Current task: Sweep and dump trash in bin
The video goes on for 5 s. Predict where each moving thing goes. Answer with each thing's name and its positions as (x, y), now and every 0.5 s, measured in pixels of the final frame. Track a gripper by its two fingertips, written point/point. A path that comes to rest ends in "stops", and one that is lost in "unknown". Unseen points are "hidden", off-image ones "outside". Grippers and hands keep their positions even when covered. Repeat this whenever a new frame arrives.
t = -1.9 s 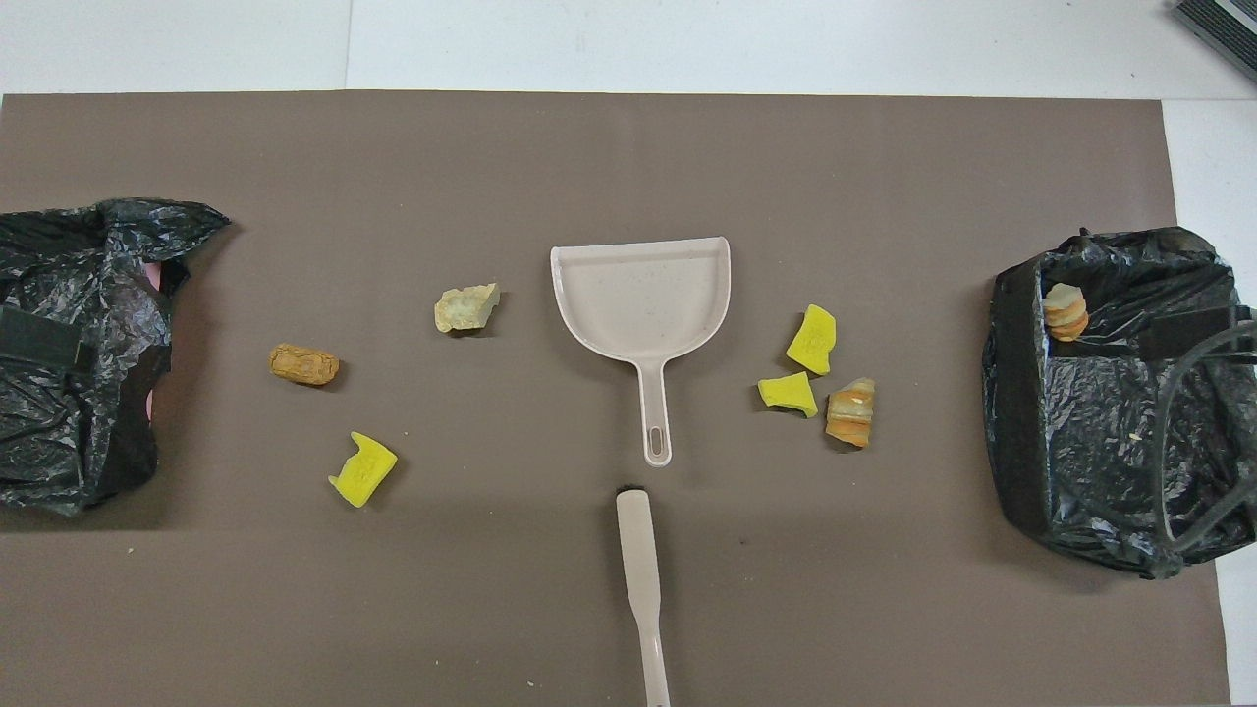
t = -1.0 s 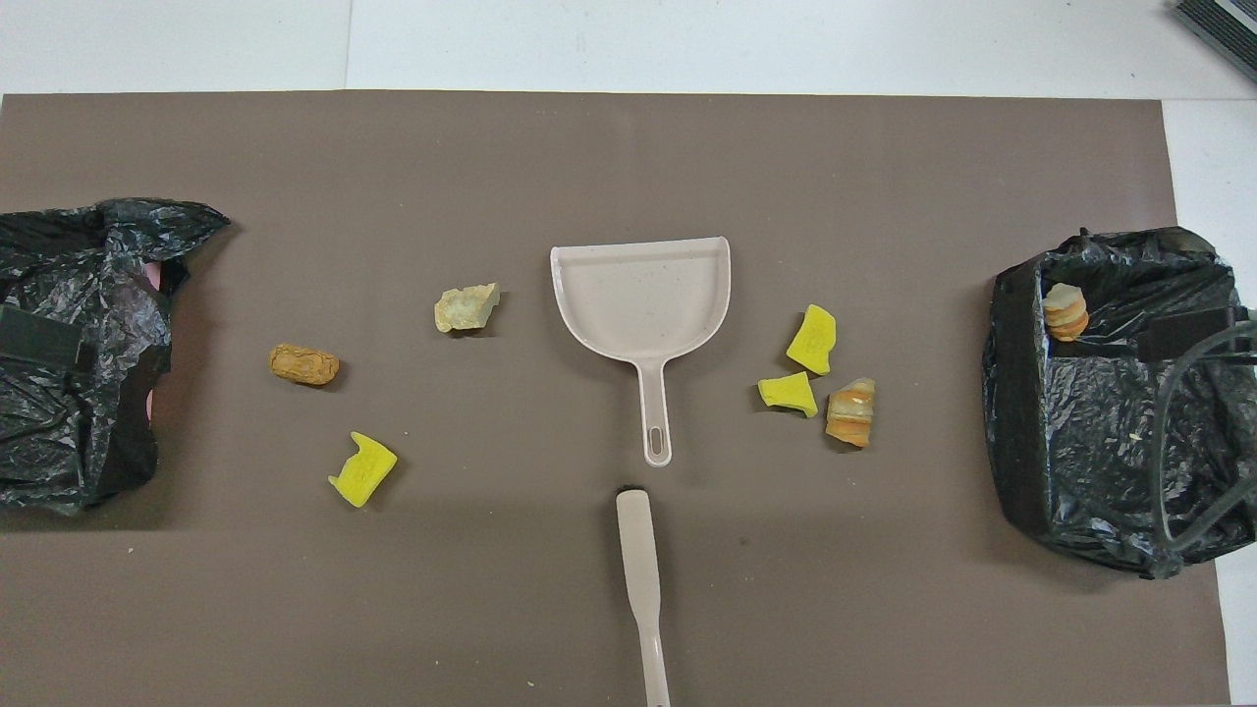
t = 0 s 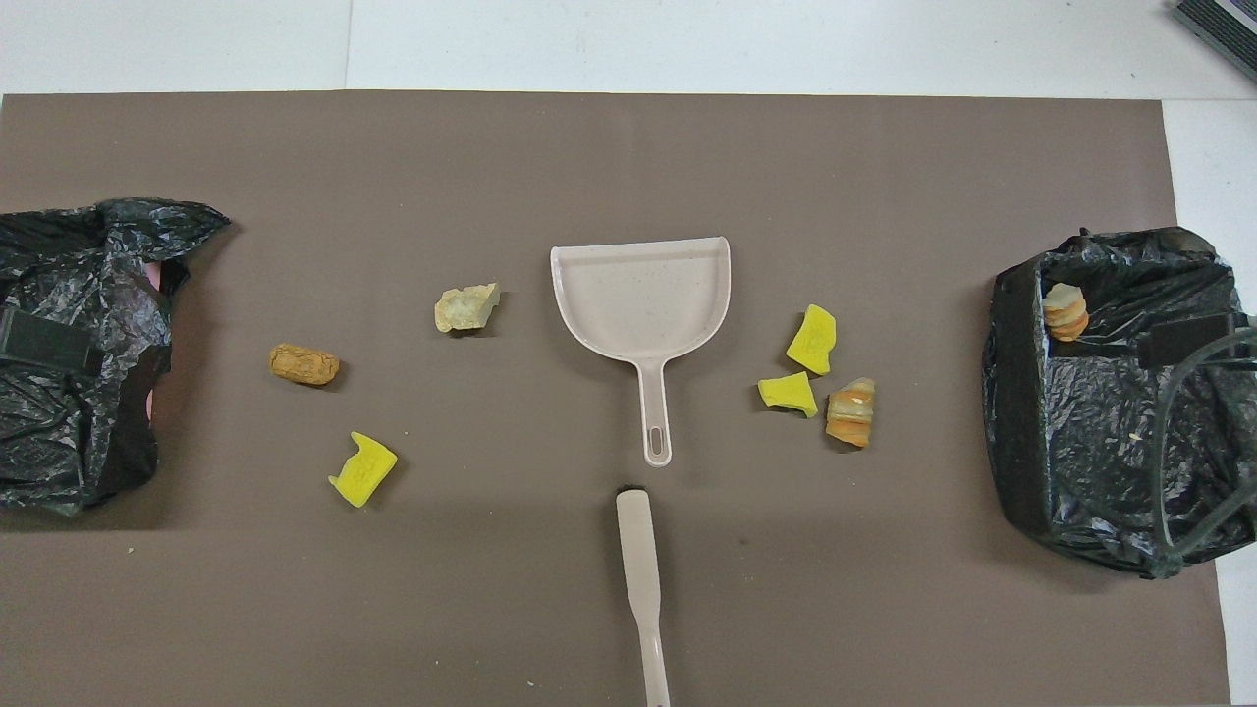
beige dustpan: (642, 318) (642, 318) (642, 318) (642, 318) (642, 318) (642, 318) (642, 318) (648, 317) (631, 293) (674, 293) (659, 341)
beige hand brush: (642, 605) (642, 605) (642, 605) (642, 605) (642, 605) (642, 605) (642, 605) (642, 605) (608, 582) (515, 495) (409, 385)
robot's left gripper: (86, 362)/outside (114, 374)/outside (290, 426)/(189, 398) (454, 530)/(366, 495) (563, 601)/(483, 576) (669, 659)/(593, 641) (694, 673)/(630, 665) (659, 662)/(638, 660) (620, 634)/(598, 634) (534, 543)/(512, 546) (422, 433)/(399, 434)
robot's right gripper: outside/(1151, 354) outside/(1144, 358) (1174, 338)/(1062, 341) (955, 301)/(865, 296) (811, 313)/(734, 306) (719, 357)/(643, 356) (710, 388)/(637, 390) (686, 410)/(649, 414) (699, 382)/(676, 391) (789, 333)/(778, 355) (787, 344)/(784, 369)

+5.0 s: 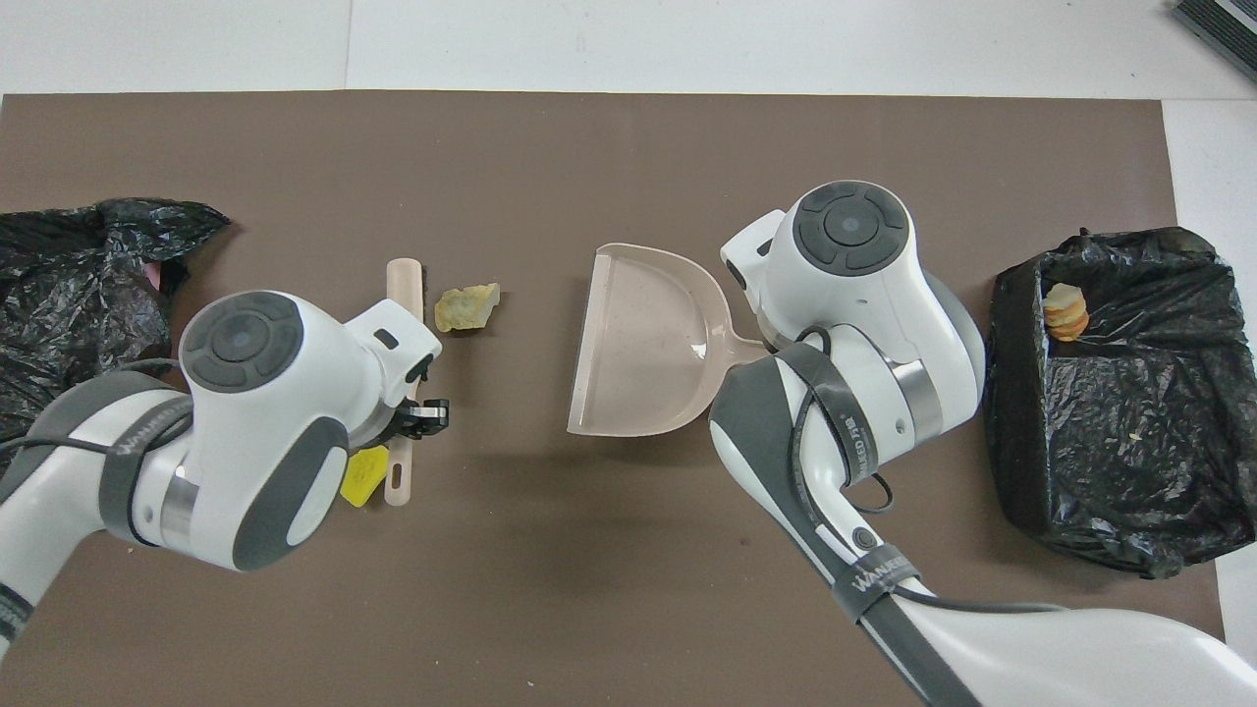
beige dustpan: (658, 344) (640, 376) (605, 404) (607, 401) (607, 401) (602, 415) (601, 425) stops
beige hand brush: (403, 379) (369, 332) (417, 355) (473, 423) (454, 429) (346, 441) (267, 459) (302, 456) (437, 478) (518, 478) (479, 498)
pale bread chunk: (465, 308) (468, 309) (484, 317) (545, 375) (532, 372) (518, 379) (515, 389) (515, 393) (552, 409) (603, 422) (605, 420)
brown nugget: hidden hidden hidden hidden hidden hidden (304, 365) (357, 365) (487, 393) (567, 406) (550, 399)
robot's left gripper: (415, 427)/(392, 429) (361, 378)/(341, 374) (406, 408)/(389, 400) (445, 478)/(427, 468) (460, 489)/(439, 482) (382, 477)/(359, 484) (260, 511)/(237, 522) (312, 501)/(290, 504) (446, 526)/(425, 525) (542, 532)/(521, 529) (504, 540)/(482, 549)
robot's right gripper: (786, 345)/(783, 370) (753, 370)/(752, 395) (711, 387)/(711, 412) (715, 387)/(714, 412) (715, 388)/(714, 412) (706, 399)/(706, 423) (705, 411)/(705, 436) stops

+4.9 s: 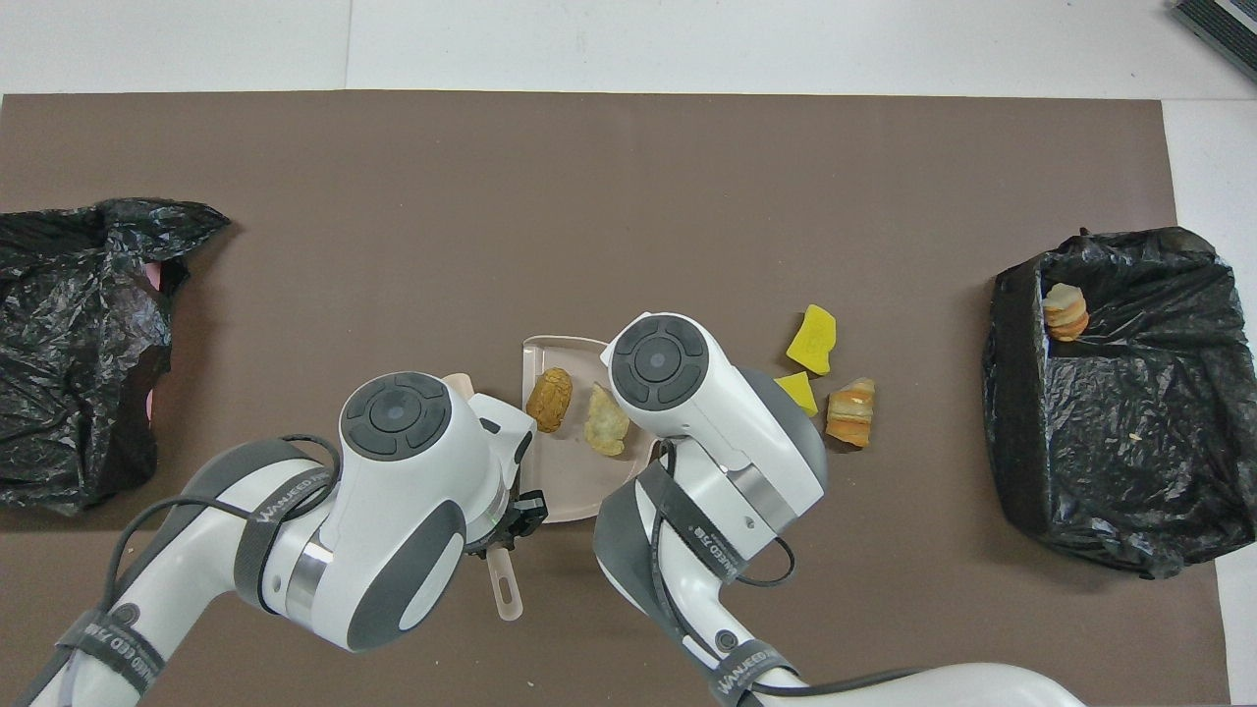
beige dustpan: (601, 428) (602, 428) (603, 428) (603, 428) (603, 428) (644, 398) (773, 340) (951, 328) (1128, 358) (1229, 415) (1228, 430)
beige hand brush: (483, 493) (446, 538) (461, 546) (521, 513) (479, 480) (443, 474) (507, 529) (540, 565) (544, 577) stops
pale bread chunk: (605, 420) (606, 420) (607, 420) (611, 422) (619, 425) (663, 393) (796, 339) (971, 331) (1142, 360) (1212, 406) (1144, 429)
brown nugget: (550, 399) (547, 397) (548, 394) (558, 388) (573, 387) (620, 352) (753, 289) (930, 278) (1100, 307) (1163, 364) (1099, 386)
notched yellow sponge piece: hidden hidden (489, 475) (575, 468) (587, 469) (628, 441) (750, 388) (919, 377) (1089, 403) (1176, 453) (1155, 468)
robot's left gripper: (509, 538)/(487, 545) (462, 595)/(440, 608) (486, 584)/(465, 591) (562, 572)/(542, 572) (497, 522)/(477, 525) (437, 515)/(416, 518) (529, 578)/(508, 581) (572, 622)/(551, 627) (576, 579)/(520, 588) (453, 422)/(376, 435) (279, 348)/(192, 355)
robot's right gripper: (707, 412)/(707, 436) (708, 411)/(708, 436) (708, 412)/(708, 437) (710, 413)/(709, 437) (710, 413)/(710, 437) (753, 392)/(751, 418) (917, 346)/(912, 376) (1109, 336)/(1103, 366) outside outside outside

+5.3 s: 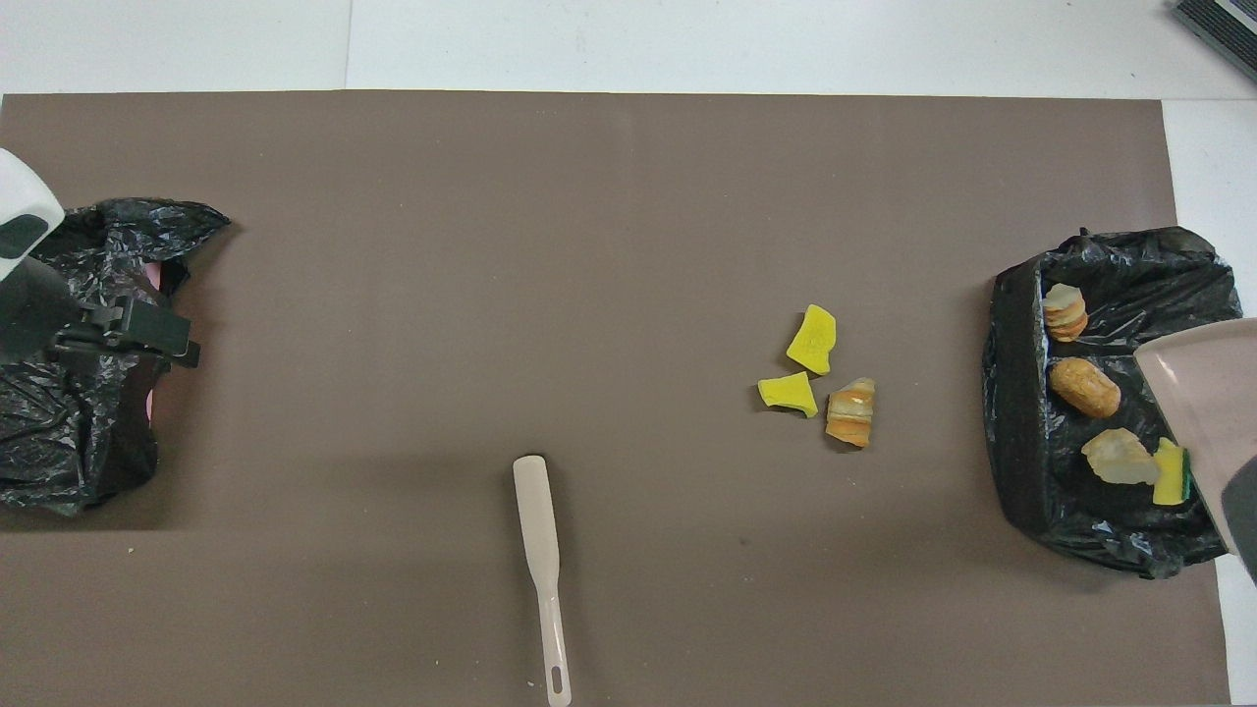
beige dustpan: (1237, 432) (1193, 389) (1071, 317) (923, 280) (776, 257) (688, 254) (639, 269) (609, 288) (596, 296) stops
pale bread chunk: (1119, 458) hidden (1118, 483) hidden (1118, 481) stops
robot's left gripper: (188, 354)/(92, 361) (168, 355)/(66, 358) stops
robot's right gripper: outside outside outside/(1240, 408) (1024, 384)/(993, 402) (806, 379)/(777, 384) (710, 348)/(683, 350) (658, 364)/(633, 366) (636, 380)/(612, 382) (624, 381)/(585, 383) (657, 350)/(578, 351) (659, 456)/(571, 471)

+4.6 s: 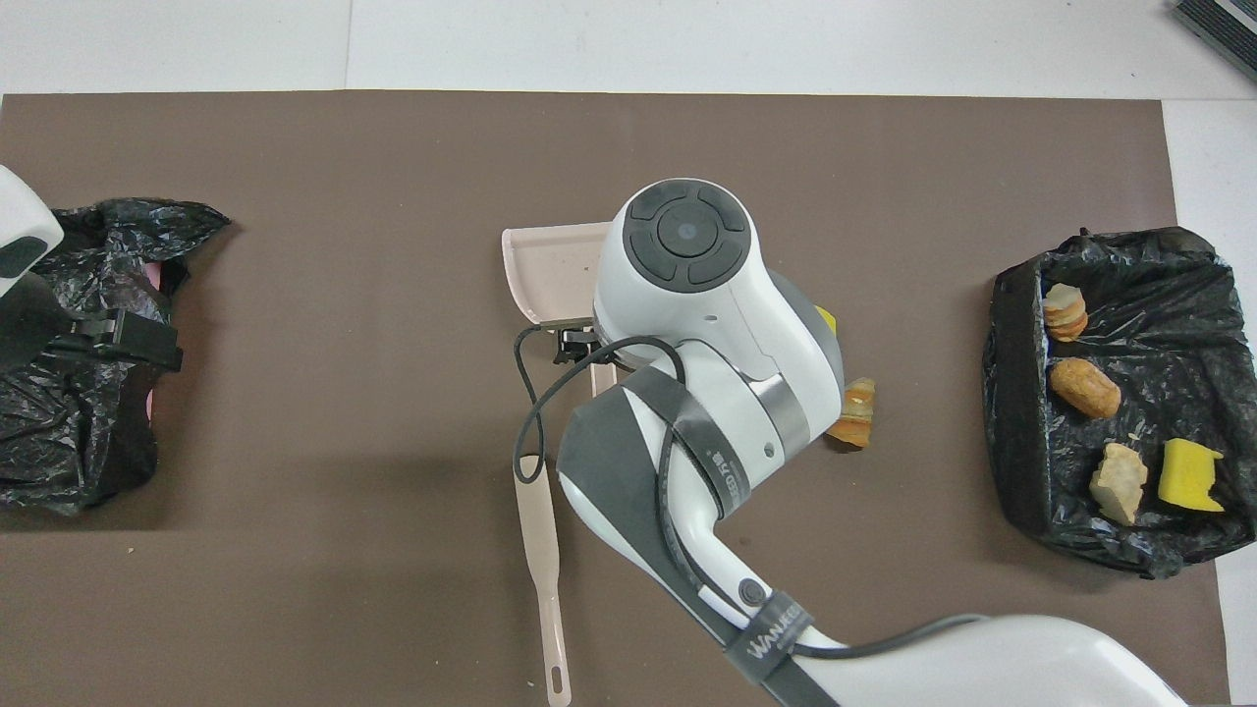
beige dustpan: (595, 297) (595, 297) (595, 297) (595, 297) (595, 297) (595, 297) (595, 297) (595, 297) (603, 298) (597, 297) (569, 305)
beige hand brush: (544, 577) (544, 577) (544, 577) (544, 577) (544, 577) (561, 579) (678, 553) (882, 474) (908, 430) (897, 414) (835, 436)
yellow sponge piece: (813, 338) (813, 338) (813, 338) (813, 338) (813, 338) (813, 338) (813, 338) (813, 338) (813, 338) (809, 339) (777, 347)
small yellow sponge piece: hidden (788, 393) (788, 393) (788, 393) (788, 393) (788, 393) (788, 393) (788, 393) (788, 393) (787, 393) (762, 398)
striped croissant piece: (850, 412) (850, 412) (850, 412) (850, 412) (850, 412) (850, 412) (850, 412) (850, 412) (850, 412) (843, 417) (803, 431)
robot's left gripper: (170, 358)/(69, 359) (170, 358)/(69, 359) (177, 357)/(76, 357) (262, 347)/(164, 335) (323, 344)/(231, 326) (367, 340)/(277, 320) (524, 344)/(443, 331) (637, 370)/(562, 364) (631, 380)/(597, 379) (602, 368)/(575, 366) (513, 382)/(489, 368)
robot's right gripper: (672, 356)/(589, 359) (640, 506)/(553, 525) (609, 615)/(532, 640) (598, 613)/(525, 639) (588, 618)/(541, 634) (591, 628)/(571, 634) (705, 612)/(682, 619) (913, 535)/(888, 538) (962, 449)/(938, 452) (926, 466)/(905, 469) (851, 487)/(831, 490)

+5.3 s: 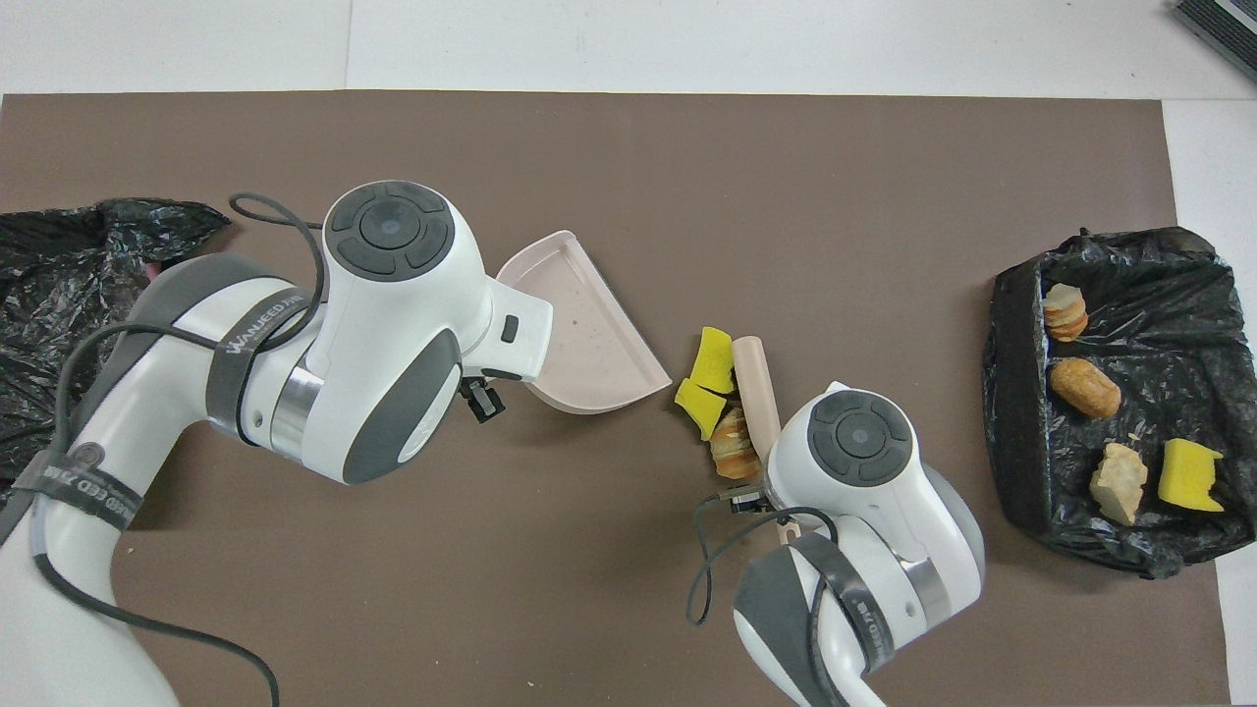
beige dustpan: (562, 338) (555, 379) (580, 399) (598, 406) (588, 387) (540, 334) (443, 290) (308, 259) (113, 311) (22, 352) (4, 365)
beige hand brush: (768, 446) (816, 433) (763, 449) (686, 459) (675, 474) (682, 521) (631, 561) (619, 576) stops
yellow sponge piece: (713, 359) (709, 361) (688, 365) (636, 366) (591, 348) (556, 296) (460, 249) (330, 214) (142, 265) hidden hidden
small yellow sponge piece: (699, 407) (696, 408) (675, 419) (621, 416) (565, 387) (521, 332) (424, 290) (290, 259) (97, 307) hidden hidden
striped croissant piece: (735, 444) (731, 444) (712, 450) (654, 457) (615, 441) (599, 391) (502, 352) (370, 326) (167, 384) (45, 430) (2, 448)
robot's left gripper: (474, 389)/(459, 366) (446, 393)/(444, 367) (485, 421)/(482, 395) (511, 441)/(508, 415) (495, 421)/(489, 396) (437, 377)/(431, 353) (363, 335)/(357, 309) (193, 304)/(188, 275) outside outside outside
robot's right gripper: (791, 498)/(771, 501) (831, 486)/(810, 487) (792, 505)/(772, 509) (675, 516)/(656, 517) (696, 522)/(675, 523) (718, 579)/(694, 580) (617, 629)/(596, 629) (626, 637)/(605, 637) (642, 624)/(605, 626) (696, 571)/(617, 573) (788, 485)/(702, 479)

